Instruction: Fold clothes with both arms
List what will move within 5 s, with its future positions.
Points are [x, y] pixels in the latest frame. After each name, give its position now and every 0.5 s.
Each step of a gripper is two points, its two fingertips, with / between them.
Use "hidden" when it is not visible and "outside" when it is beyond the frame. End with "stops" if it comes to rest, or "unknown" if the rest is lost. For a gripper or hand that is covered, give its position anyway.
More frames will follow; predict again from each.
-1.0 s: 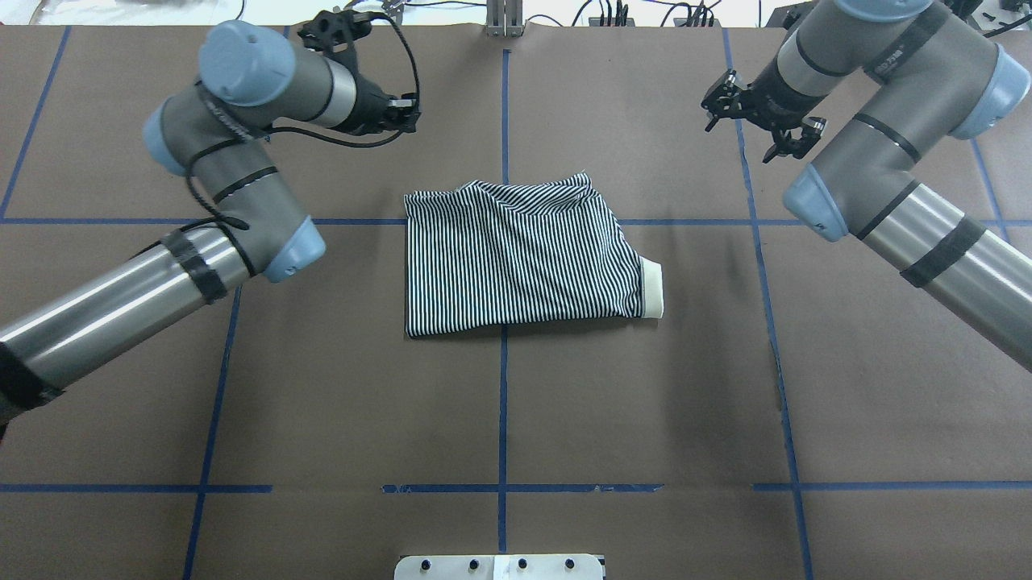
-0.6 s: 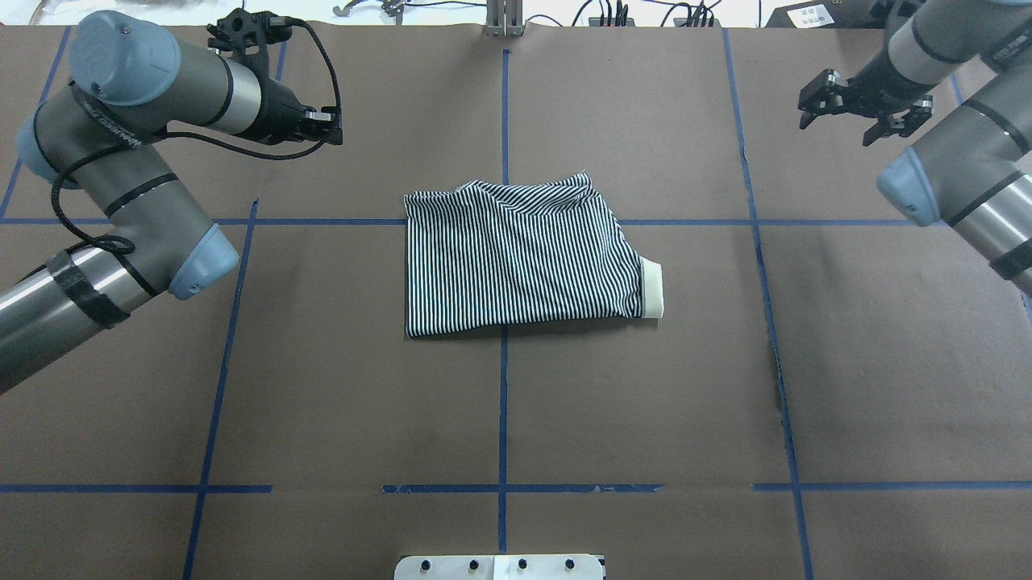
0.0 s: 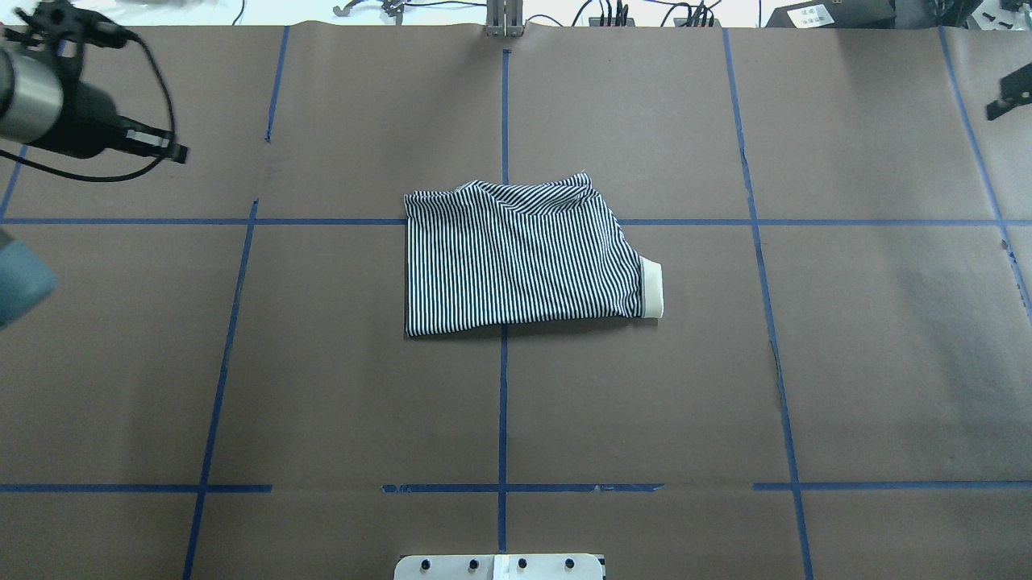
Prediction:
robot's left gripper: [190, 155]/[190, 155] outside outside outside outside outside outside outside stops
robot's right gripper: [989, 118]/outside outside outside outside outside outside outside outside outside stops

